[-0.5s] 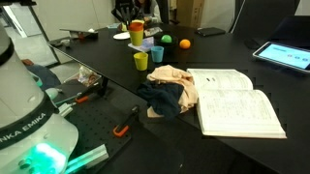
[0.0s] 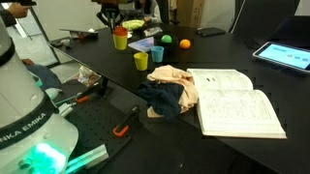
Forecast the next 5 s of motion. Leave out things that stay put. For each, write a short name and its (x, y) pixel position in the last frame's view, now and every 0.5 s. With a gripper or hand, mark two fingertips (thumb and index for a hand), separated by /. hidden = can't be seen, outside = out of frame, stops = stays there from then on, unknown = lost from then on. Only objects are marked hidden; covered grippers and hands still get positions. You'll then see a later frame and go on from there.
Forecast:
orange plastic cup: (120, 35) (121, 41) (121, 46) (122, 51) (124, 53) (122, 55) (123, 56) (124, 53) (126, 46) (136, 36) (137, 39)
yellow plastic cup: (121, 42) (121, 47) (122, 52) (123, 57) (124, 59) (123, 61) (123, 61) (124, 60) (127, 58) stops
human hand: (22, 4)/(30, 8) (22, 7)/(31, 10) (22, 9)/(31, 13) (21, 12)/(31, 16) (23, 12)/(33, 17) (22, 11)/(32, 16) (21, 8)/(31, 13) (17, 4)/(25, 8) outside (28, 2)/(35, 6) (33, 3)/(42, 7)
gripper: (114, 33)/(113, 33) (112, 45)/(111, 45) (112, 50)/(111, 50) (116, 50)/(115, 51) (118, 53)/(117, 53) (120, 53)/(114, 55) (117, 54)/(116, 54) (118, 52)/(117, 52) (119, 45)/(119, 45) (129, 33)/(128, 33) (137, 36)/(137, 37)

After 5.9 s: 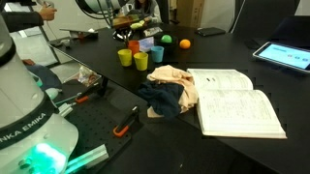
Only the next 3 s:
gripper: (128, 46)/(128, 47) (131, 49)/(131, 49) (136, 47)/(130, 49) (140, 42)/(128, 46) (145, 34)/(132, 38) (144, 24)/(129, 28) (142, 24)/(127, 28)

